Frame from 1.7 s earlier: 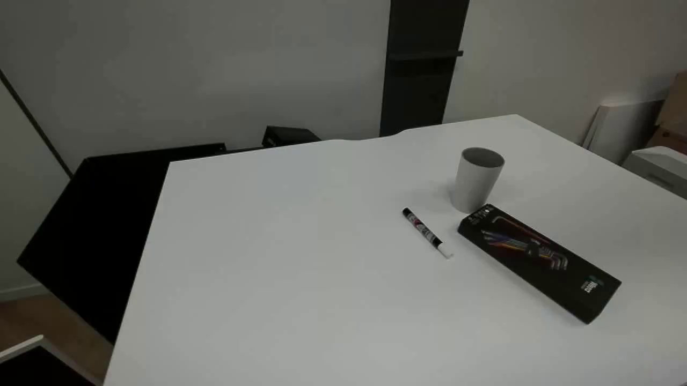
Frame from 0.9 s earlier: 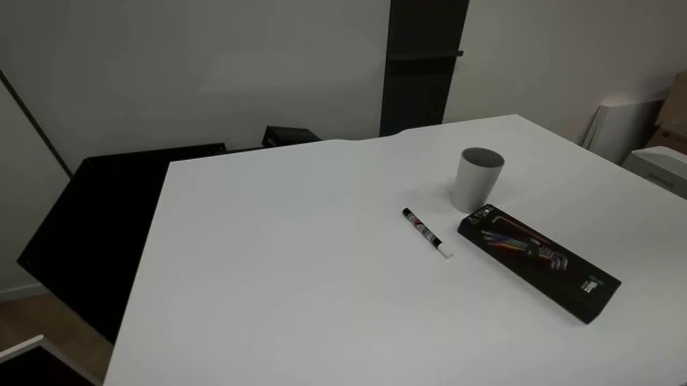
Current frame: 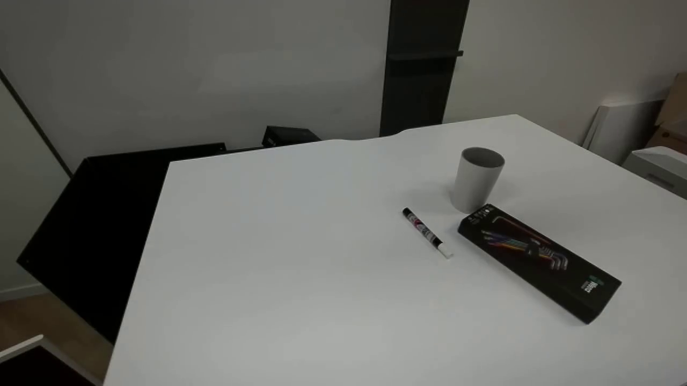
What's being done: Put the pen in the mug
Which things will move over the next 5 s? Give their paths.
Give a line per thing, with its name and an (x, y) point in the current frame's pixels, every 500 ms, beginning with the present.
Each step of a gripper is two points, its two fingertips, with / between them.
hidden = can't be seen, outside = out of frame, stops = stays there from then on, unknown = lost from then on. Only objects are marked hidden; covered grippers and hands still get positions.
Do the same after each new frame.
gripper: outside (655, 88)/(643, 111) (587, 140)/(562, 163) (537, 190)/(501, 210) (502, 206)/(467, 225) (496, 214)/(461, 233) (494, 212)/(459, 232) (475, 190)/(443, 206) (462, 184)/(430, 199) (456, 196)/(424, 210) (450, 207)/(419, 222)

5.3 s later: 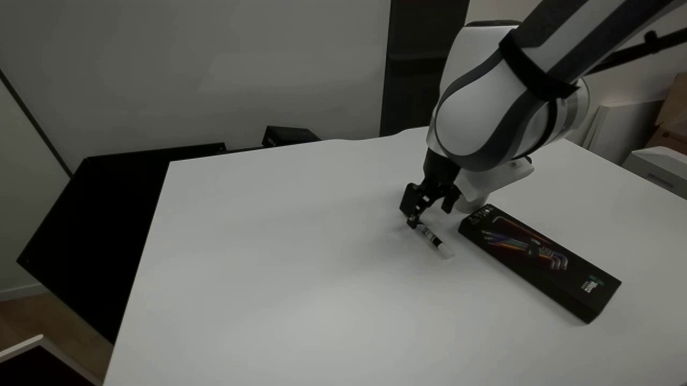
black marker pen with white cap: (427, 233) (427, 233) (427, 233) (427, 232) (424, 227) (424, 176) (430, 126) (464, 87) (511, 92) (508, 109) (488, 131)
gripper: (444, 210)/(413, 225) (438, 218)/(406, 232) (438, 223)/(406, 236) (430, 226)/(411, 234) (425, 222)/(415, 226) (421, 168)/(410, 170) (427, 125)/(414, 123) (467, 81)/(454, 77) (522, 87)/(509, 84) (514, 98)/(501, 97) (495, 119)/(482, 117)

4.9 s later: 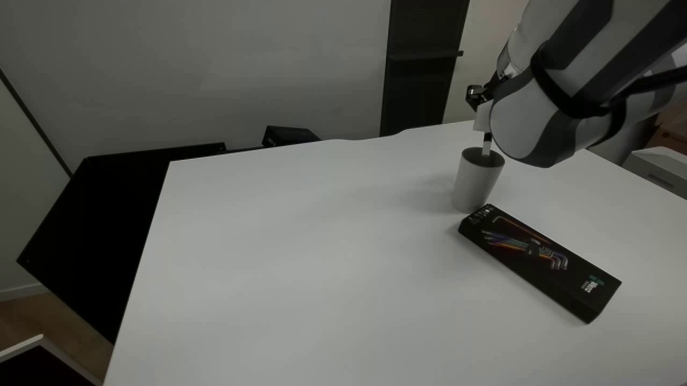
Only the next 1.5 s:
black marker pen with white cap: (488, 130) (485, 139) (481, 153) (477, 167)
gripper: (496, 117)/(482, 116) (497, 122)/(484, 120) (509, 121)/(477, 118) (514, 116)/(468, 113)

